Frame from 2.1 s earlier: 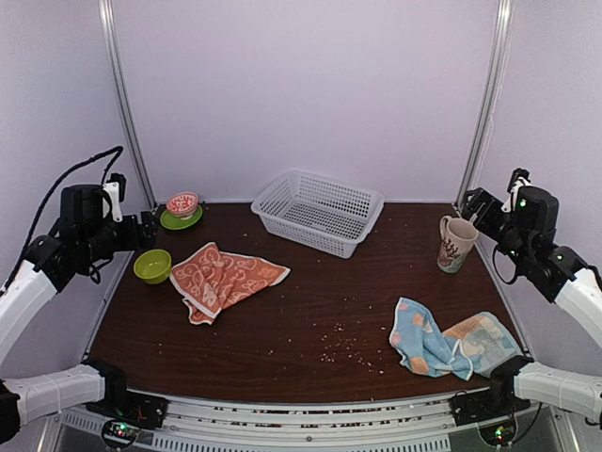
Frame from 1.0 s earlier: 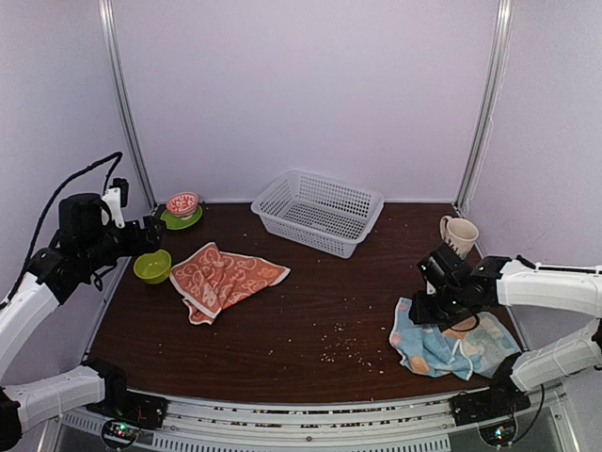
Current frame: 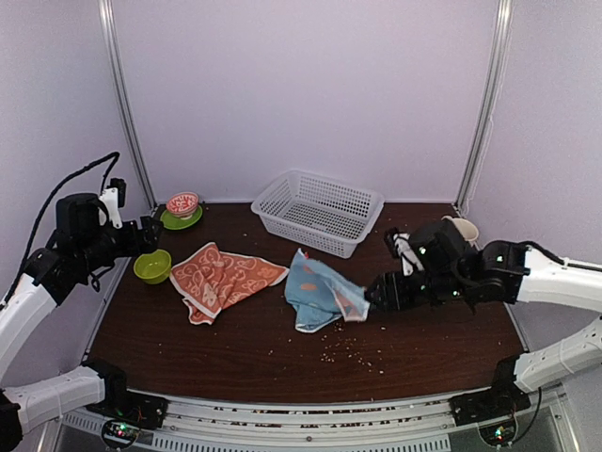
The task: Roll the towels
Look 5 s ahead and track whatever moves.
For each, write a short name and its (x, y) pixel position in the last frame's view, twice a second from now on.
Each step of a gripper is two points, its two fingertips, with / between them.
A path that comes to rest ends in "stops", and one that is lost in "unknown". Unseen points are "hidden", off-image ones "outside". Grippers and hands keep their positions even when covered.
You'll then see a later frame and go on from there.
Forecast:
blue polka-dot towel: (320, 294) (326, 310) (326, 310) (326, 310) (326, 310) (323, 302) stops
robot's left gripper: (131, 229)/(162, 225) (135, 231)/(167, 227) (155, 237)/(186, 237) (152, 237)/(183, 237) (148, 235)/(179, 234) (157, 221)/(185, 222) (194, 248)/(221, 251) (280, 256)/(300, 255) (301, 266)/(319, 263) (303, 277)/(320, 274) (303, 282)/(319, 279)
robot's right gripper: (367, 292)/(390, 288) (364, 320)/(385, 313) (319, 366)/(335, 352) (326, 379)/(338, 367) (333, 368)/(333, 368) (388, 145)/(388, 145) (340, 266)/(354, 261) (373, 271)/(388, 269) (383, 274)/(397, 274) (389, 272)/(402, 272) (388, 272)/(401, 272)

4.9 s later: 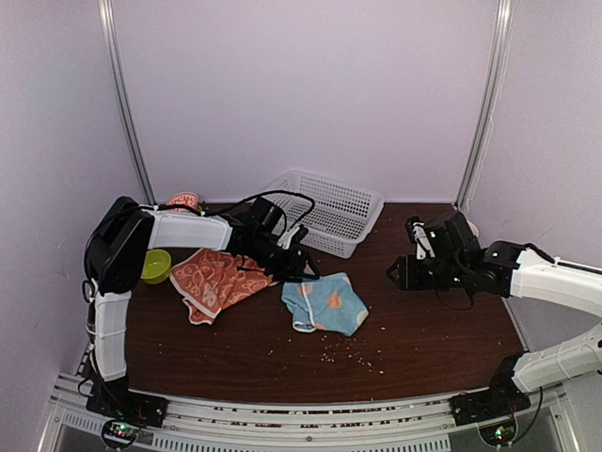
blue polka-dot towel: (323, 299) (323, 299) (323, 299) (323, 299) (322, 297) (295, 218) (298, 283) (282, 310) (278, 307) (287, 308) (298, 309)
robot's left gripper: (303, 281)/(319, 278) (302, 288)/(319, 286) (301, 288)/(319, 286) (306, 285)/(323, 281) (314, 286)/(315, 286) (312, 127)/(312, 127) (313, 157)/(313, 157) (255, 211)/(256, 211) (244, 209)/(245, 209) (236, 221)/(237, 221) (238, 254)/(239, 254)
robot's right gripper: (388, 272)/(401, 273) (388, 272)/(401, 272) (389, 274)/(402, 274) (389, 274)/(402, 274) (390, 274)/(403, 274) (412, 238)/(422, 240) (405, 256)/(415, 257) (340, 330)/(352, 325) (256, 382)/(277, 364) (286, 377)/(291, 373) (375, 303)/(401, 293)

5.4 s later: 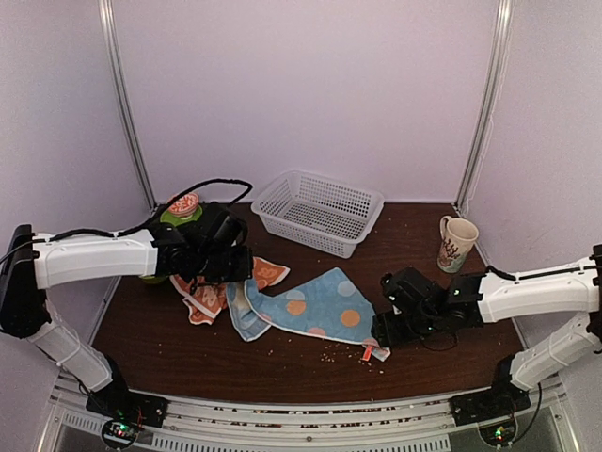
blue polka-dot towel: (308, 310) (308, 310) (307, 309) (322, 256) (319, 267) (329, 307) (322, 309) stops
robot's left gripper: (247, 268)/(248, 268) (246, 264)/(247, 264) (241, 261)/(242, 261) (212, 201)/(213, 201) (195, 226)/(195, 226) (216, 258)/(217, 257) (238, 277)/(238, 277) (235, 270)/(236, 270) (236, 267)/(237, 266) (234, 271)/(235, 271) (234, 273)/(235, 272)
robot's right gripper: (372, 333)/(398, 326) (380, 356)/(398, 353) (380, 350)/(380, 350) (438, 204)/(439, 204) (451, 242)/(451, 242) (438, 257)/(439, 257) (412, 279)/(412, 279) (386, 266)/(407, 264) (349, 256)/(362, 254) (338, 274)/(363, 265) (339, 276)/(362, 266)

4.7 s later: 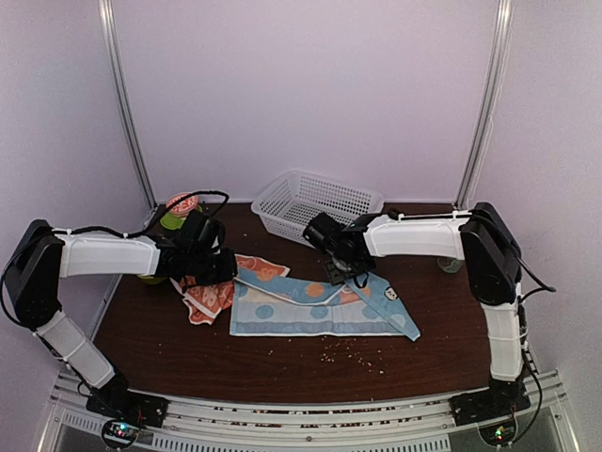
blue polka-dot towel: (320, 308) (320, 308) (320, 308) (321, 308) (327, 299) (331, 300) (325, 322) (320, 327) (323, 322) stops
robot's left gripper: (234, 272)/(235, 272) (234, 273)/(235, 272) (234, 273)/(235, 272) (234, 273)/(235, 273) (231, 257)/(232, 257) (212, 253)/(212, 253) (191, 273)/(191, 273) (228, 282)/(229, 281) (228, 265)/(246, 254) (212, 260)/(236, 257) (210, 304)/(232, 295)
robot's right gripper: (339, 272)/(363, 263) (344, 276)/(361, 269) (359, 265)/(365, 263) (372, 263)/(372, 263) (396, 253)/(397, 253) (437, 252)/(437, 252) (447, 261)/(448, 261) (403, 272)/(403, 272) (394, 269)/(394, 269) stops

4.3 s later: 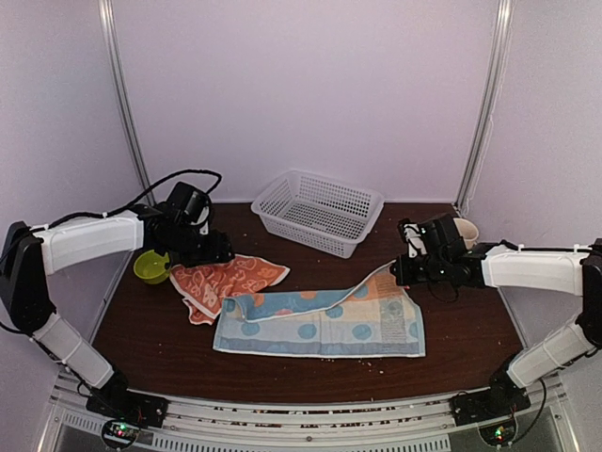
robot's left gripper: (209, 260)/(234, 256) (211, 291)/(235, 286) (233, 310)/(254, 300) (240, 316)/(251, 312) (241, 307)/(242, 306) (235, 302)/(235, 302) (227, 306)/(228, 305) (229, 315)/(230, 315) (228, 318)/(228, 318) (227, 318)/(228, 318) (222, 319)/(223, 319)
robot's right gripper: (392, 269)/(392, 269) (392, 270)/(392, 270) (391, 270)/(391, 270) (391, 270)/(392, 270) (388, 284)/(388, 284) (406, 289)/(407, 289) (405, 304)/(413, 301) (396, 298)/(419, 304) (415, 334)/(426, 345) (408, 340)/(415, 347) (420, 327)/(420, 327)

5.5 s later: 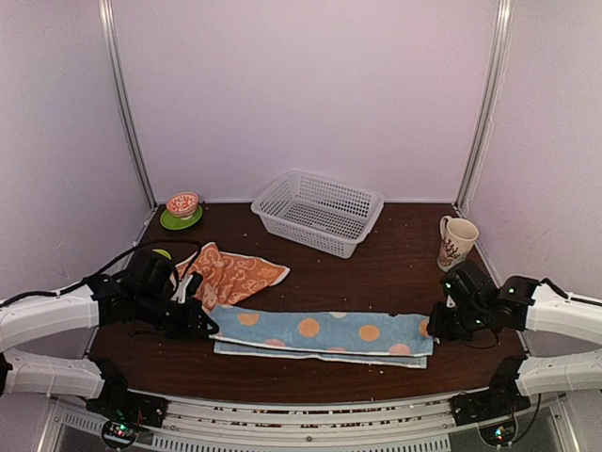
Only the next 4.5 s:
blue polka-dot towel: (321, 336) (320, 336) (318, 336) (318, 336) (322, 336) (326, 336) (343, 334) (346, 333) (334, 335) (321, 337)
robot's left gripper: (216, 330)/(217, 330) (217, 335)/(218, 335) (218, 336)/(219, 336) (191, 323)/(215, 320) (247, 310)/(261, 310) (244, 303)/(260, 303) (248, 303)/(264, 303) (278, 310)/(293, 312) (269, 327)/(278, 326) (241, 330)/(262, 329)
robot's right gripper: (429, 328)/(430, 328) (426, 337)/(426, 337) (421, 339)/(425, 340) (419, 320)/(442, 325) (399, 323)/(416, 325) (397, 334)/(415, 334) (428, 318)/(450, 317) (405, 307)/(426, 311) (420, 305)/(443, 315) (422, 329)/(442, 339)

